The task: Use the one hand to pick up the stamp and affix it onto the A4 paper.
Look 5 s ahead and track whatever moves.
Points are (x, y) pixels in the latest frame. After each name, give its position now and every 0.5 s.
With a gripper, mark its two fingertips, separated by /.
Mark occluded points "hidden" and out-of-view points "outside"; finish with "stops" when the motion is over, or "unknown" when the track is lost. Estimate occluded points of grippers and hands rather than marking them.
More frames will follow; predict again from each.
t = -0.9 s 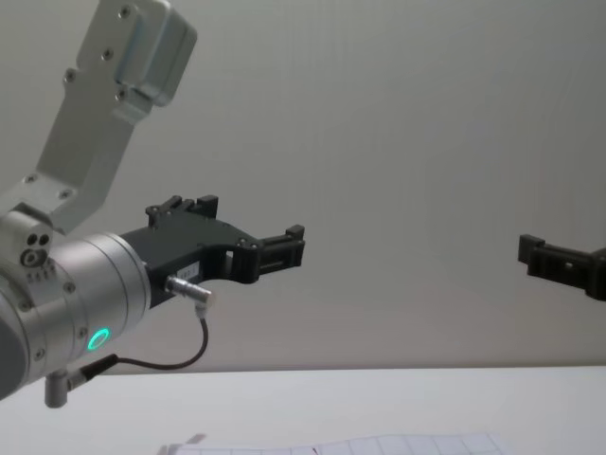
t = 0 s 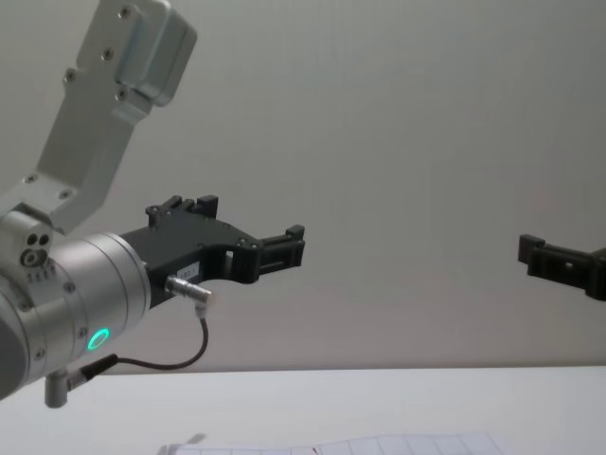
right gripper: (526, 249)/(604, 223) (538, 256)/(604, 229) (558, 267)/(604, 240) (575, 276)/(604, 249) outside outside outside outside outside outside outside

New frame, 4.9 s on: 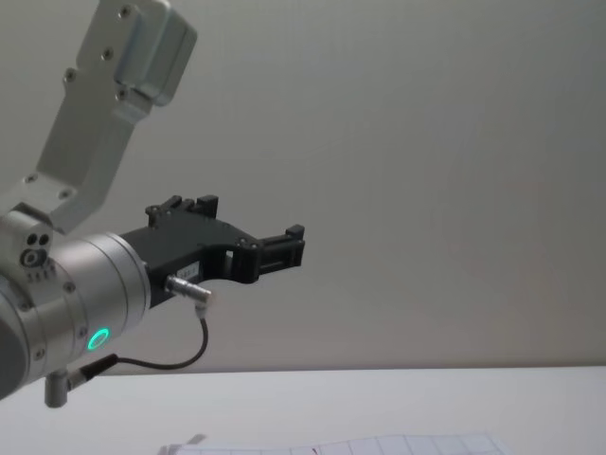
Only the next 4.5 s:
white grid paper sheet: (379, 446) (379, 446) (379, 446) (363, 446) (357, 445) (352, 444) stops

